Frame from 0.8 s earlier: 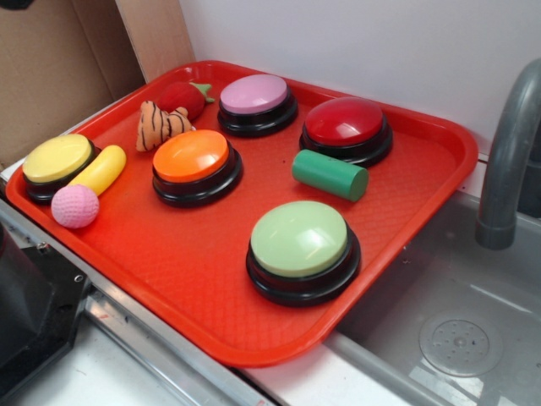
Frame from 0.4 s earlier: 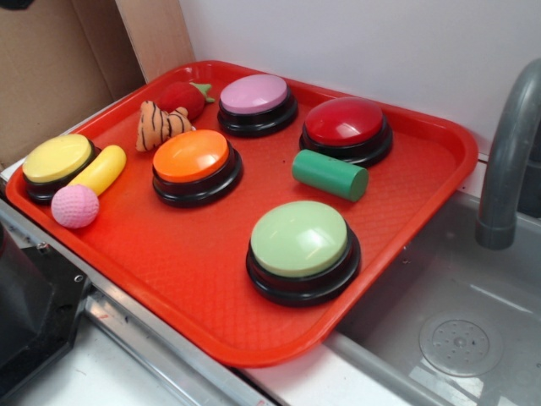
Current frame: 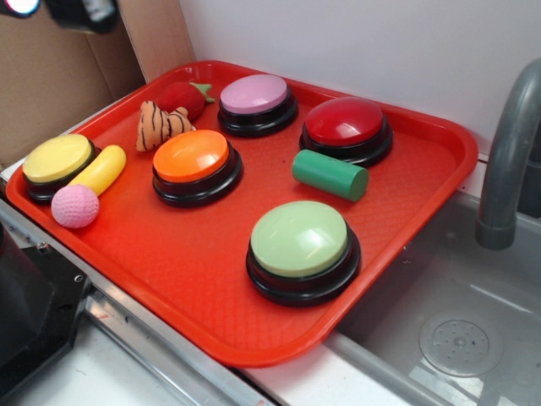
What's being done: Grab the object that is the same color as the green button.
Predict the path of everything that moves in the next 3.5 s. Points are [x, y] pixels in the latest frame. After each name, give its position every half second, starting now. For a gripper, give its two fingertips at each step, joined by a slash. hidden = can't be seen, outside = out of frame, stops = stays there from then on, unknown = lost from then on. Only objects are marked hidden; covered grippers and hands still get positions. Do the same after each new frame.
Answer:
green cylinder block: [330, 175] [330, 175] [330, 175] [330, 175] [329, 178] [328, 182] [313, 153] [277, 76]
robot's right gripper: [42, 16]/[104, 26] [165, 76]/[249, 68] [252, 133]/[329, 117] [304, 158]/[374, 141] [305, 184]/[373, 170] [306, 200]/[363, 189] [306, 182]/[364, 178] [280, 85]/[338, 89]

